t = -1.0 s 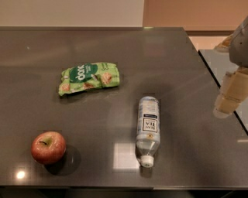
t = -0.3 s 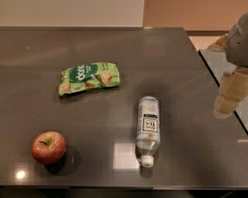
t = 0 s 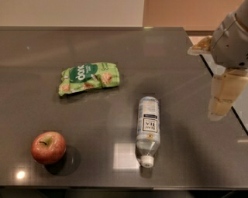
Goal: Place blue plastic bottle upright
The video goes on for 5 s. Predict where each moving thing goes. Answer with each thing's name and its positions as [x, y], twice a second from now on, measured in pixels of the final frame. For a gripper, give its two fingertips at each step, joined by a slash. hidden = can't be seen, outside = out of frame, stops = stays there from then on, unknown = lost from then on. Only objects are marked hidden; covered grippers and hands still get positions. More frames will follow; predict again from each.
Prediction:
clear plastic bottle with blue label: [148, 130] [148, 130] [148, 130] [148, 130] [148, 130] [148, 130] [148, 130] [150, 128] [152, 122] [149, 105] [152, 89]
robot gripper: [188, 53]/[212, 119] [160, 61]/[201, 125] [130, 76]/[188, 132] [117, 93]/[183, 134] [112, 109]/[183, 137] [113, 118]/[184, 140] [119, 125]/[181, 142] [134, 132]/[163, 139] [135, 126]/[164, 135] [132, 104]/[159, 123] [135, 82]/[156, 108]

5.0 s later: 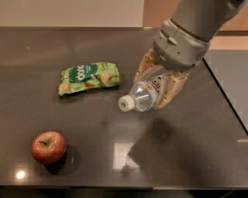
clear plastic bottle with blue label: [152, 89] [150, 86] [150, 85] [151, 84] [152, 84] [155, 86] [158, 87] [160, 88] [162, 89] stops
robot gripper: [135, 82]/[156, 108] [138, 71]/[152, 98] [142, 68]/[150, 94] [147, 67]/[149, 93] [152, 67]/[148, 92] [156, 71]/[152, 94] [160, 73]/[156, 94] [163, 74]/[159, 95] [165, 76]/[161, 96] [166, 78]/[162, 97] [165, 79]/[161, 97]

